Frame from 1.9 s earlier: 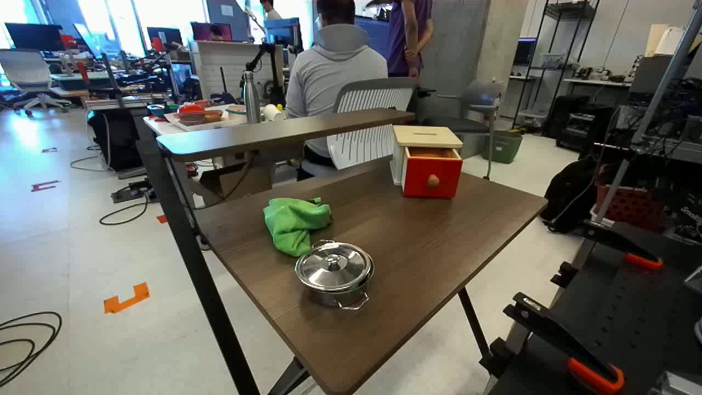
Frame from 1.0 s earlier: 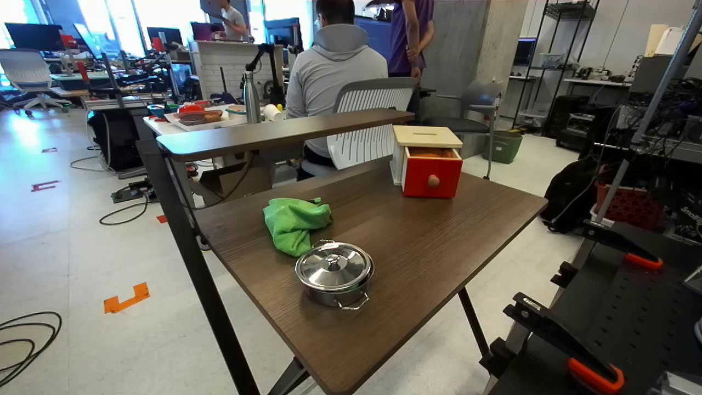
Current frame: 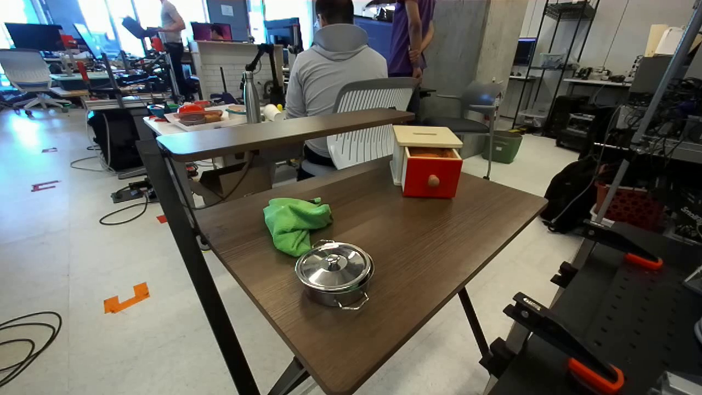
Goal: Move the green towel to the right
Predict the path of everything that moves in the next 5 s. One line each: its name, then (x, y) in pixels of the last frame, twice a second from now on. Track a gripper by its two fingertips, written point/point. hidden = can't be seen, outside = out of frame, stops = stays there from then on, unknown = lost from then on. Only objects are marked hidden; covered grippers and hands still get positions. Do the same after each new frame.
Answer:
gripper: outside outside outside (634, 3)/outside (607, 23)/(637, 8) (524, 28)/(549, 17) (427, 46)/(428, 42) (349, 80)/(333, 88) (311, 123)/(289, 137) (294, 158)/(272, 177) (292, 175)/(270, 195)

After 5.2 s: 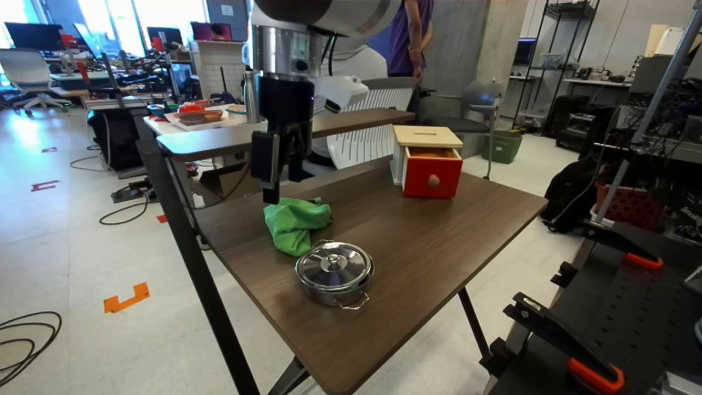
green towel: (294, 223) (294, 223) (294, 224) (297, 223) (300, 223) (307, 221) (320, 219) (336, 217) (351, 215) stops
gripper: (295, 182)/(273, 202) (299, 197)/(279, 218) (302, 206)/(283, 228) (308, 212)/(290, 235) (311, 217)/(294, 241) (318, 215)/(302, 238) (330, 214)/(315, 236) (356, 213)/(344, 234) (382, 205)/(371, 225) (384, 204)/(374, 224) (368, 187)/(359, 208)

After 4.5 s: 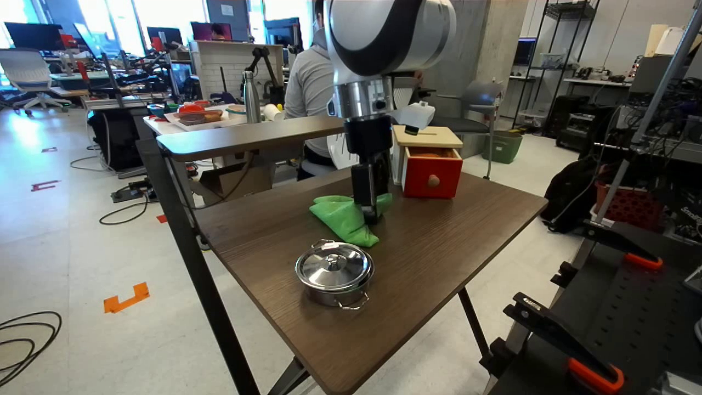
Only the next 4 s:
green towel: (351, 215) (351, 215) (352, 215) (354, 215) (361, 214) (369, 214) (390, 213) (404, 212) (410, 212)
gripper: (383, 204)/(373, 224) (367, 186)/(358, 207) (356, 188)/(348, 209) (344, 199)/(333, 219) (347, 207)/(335, 228) (367, 210)/(357, 229) (389, 211)/(379, 228) (409, 209)/(398, 221) (409, 200)/(398, 211)

